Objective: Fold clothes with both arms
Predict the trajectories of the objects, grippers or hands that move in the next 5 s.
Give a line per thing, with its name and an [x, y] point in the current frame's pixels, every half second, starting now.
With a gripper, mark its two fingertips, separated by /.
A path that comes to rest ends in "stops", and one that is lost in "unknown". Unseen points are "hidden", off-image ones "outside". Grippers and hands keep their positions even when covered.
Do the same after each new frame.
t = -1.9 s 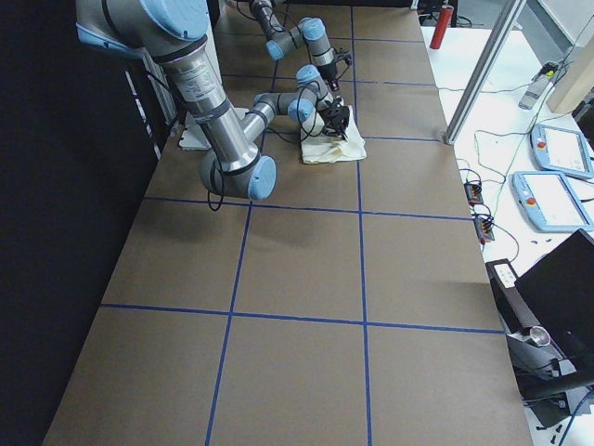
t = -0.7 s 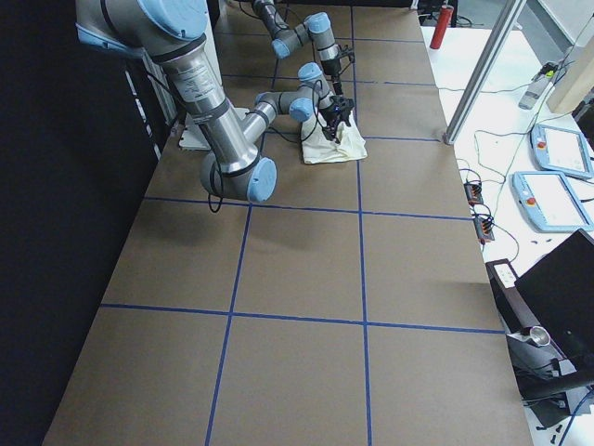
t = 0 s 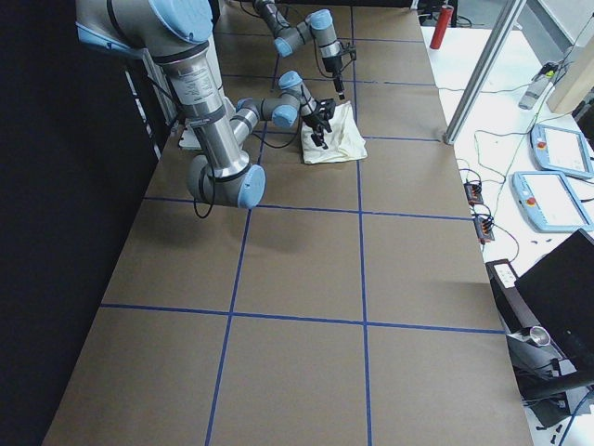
robot's left gripper: [343, 91]/[343, 100] [342, 91]/[343, 99] [342, 91]/[342, 99] [342, 91]/[342, 99] [335, 95]/[333, 99] [324, 107]/[319, 109] [324, 109]/[318, 112] [324, 109]/[318, 111] [320, 109]/[314, 111] [315, 110]/[313, 110] [312, 108]/[312, 108]
robot's right gripper: [331, 133]/[327, 148] [339, 139]/[337, 153] [363, 146]/[361, 159] [384, 136]/[380, 150] [383, 124]/[379, 139] [381, 125]/[378, 140] stops

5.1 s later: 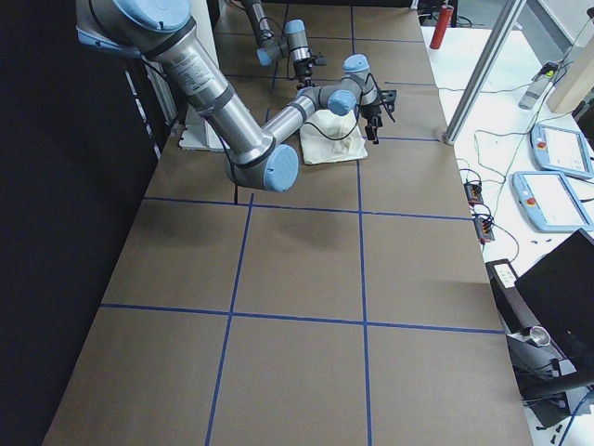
robot's left gripper: [311, 108]/[311, 108] [304, 109]/[304, 109] [305, 107]/[301, 107] [310, 106]/[302, 107] [312, 110]/[305, 111] [308, 115]/[303, 116] [305, 116]/[305, 116] [305, 113]/[302, 114] [304, 98]/[298, 96] [307, 104]/[304, 102] [301, 114]/[301, 112]

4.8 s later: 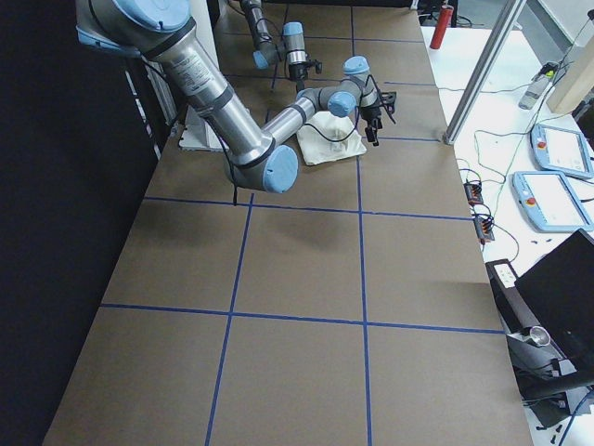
robot's left gripper: [304, 110]/[303, 108] [302, 117]/[302, 116] [303, 118]/[303, 118] [304, 111]/[304, 109] [311, 111]/[312, 110] [311, 116]/[313, 116] [312, 115]/[313, 115] [316, 105]/[318, 106] [327, 84]/[326, 90] [345, 43]/[338, 52] [356, 3]/[348, 12]
robot's right gripper: [380, 130]/[377, 145] [380, 130]/[377, 146] [380, 130]/[377, 146] [380, 130]/[377, 145] [380, 130]/[376, 146] [379, 131]/[376, 147] [379, 131]/[376, 147] [377, 131]/[374, 147] [371, 144]/[371, 161] [365, 190]/[371, 212] [356, 256]/[363, 286]

